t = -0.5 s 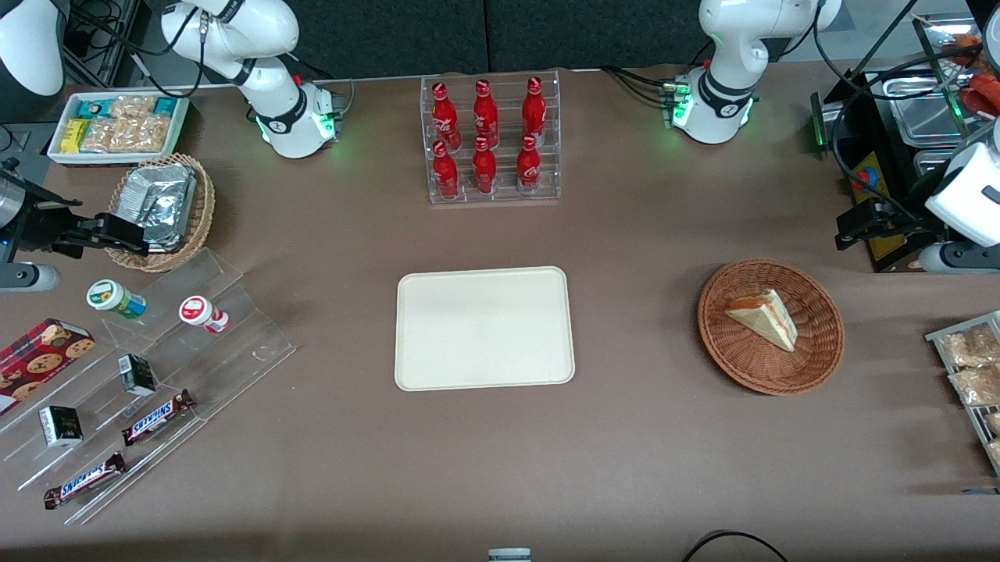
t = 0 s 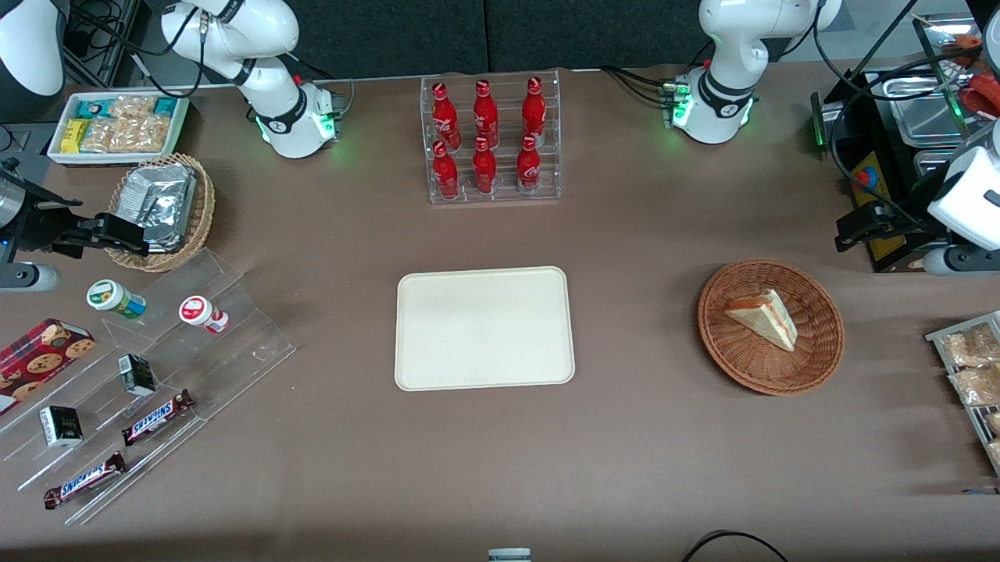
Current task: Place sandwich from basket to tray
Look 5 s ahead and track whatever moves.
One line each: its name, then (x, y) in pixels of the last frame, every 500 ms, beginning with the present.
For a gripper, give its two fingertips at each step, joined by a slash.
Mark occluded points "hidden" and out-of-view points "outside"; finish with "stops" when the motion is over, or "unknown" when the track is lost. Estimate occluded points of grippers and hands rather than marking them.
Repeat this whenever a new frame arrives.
triangular sandwich: (766, 318) (766, 318) (766, 318) (766, 318) (766, 318) (766, 319) (767, 320) (749, 318) (643, 304) (539, 316) (491, 319)
gripper: (840, 246)/(905, 243) (826, 249)/(880, 226) (811, 282)/(852, 249) (783, 313)/(809, 277) (766, 324)/(785, 287) (756, 327)/(774, 292) (756, 323)/(764, 306) (747, 309)/(755, 300) (628, 282)/(639, 275) (522, 294)/(534, 289) (483, 297)/(496, 295)

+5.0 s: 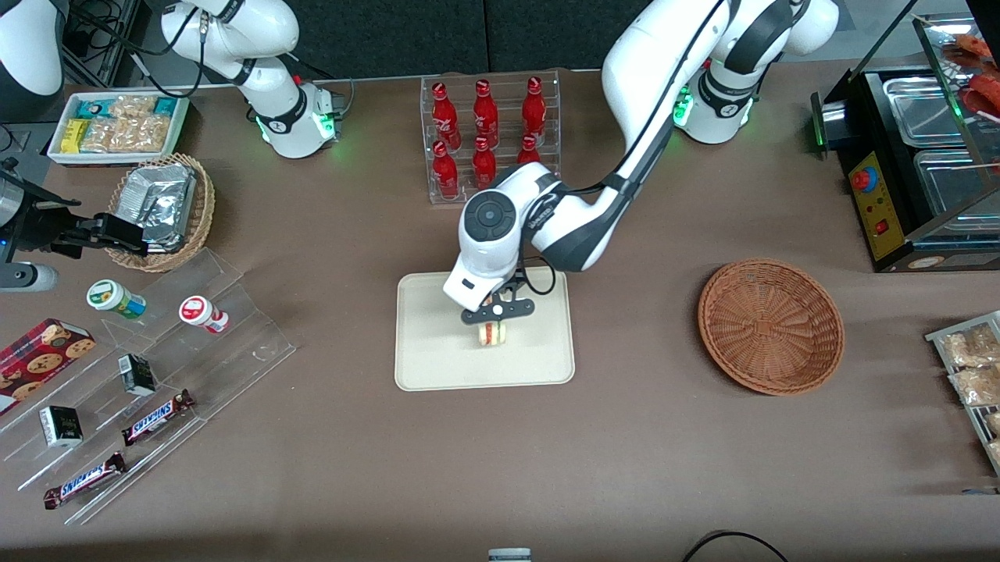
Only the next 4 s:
gripper: (484, 298)/(497, 296) (483, 307)/(496, 305) (480, 317)/(507, 313) (490, 317)/(533, 308) (588, 311)/(637, 305) (695, 298)/(746, 296) (792, 259)/(847, 260) (831, 221)/(891, 221) (850, 207)/(916, 206)

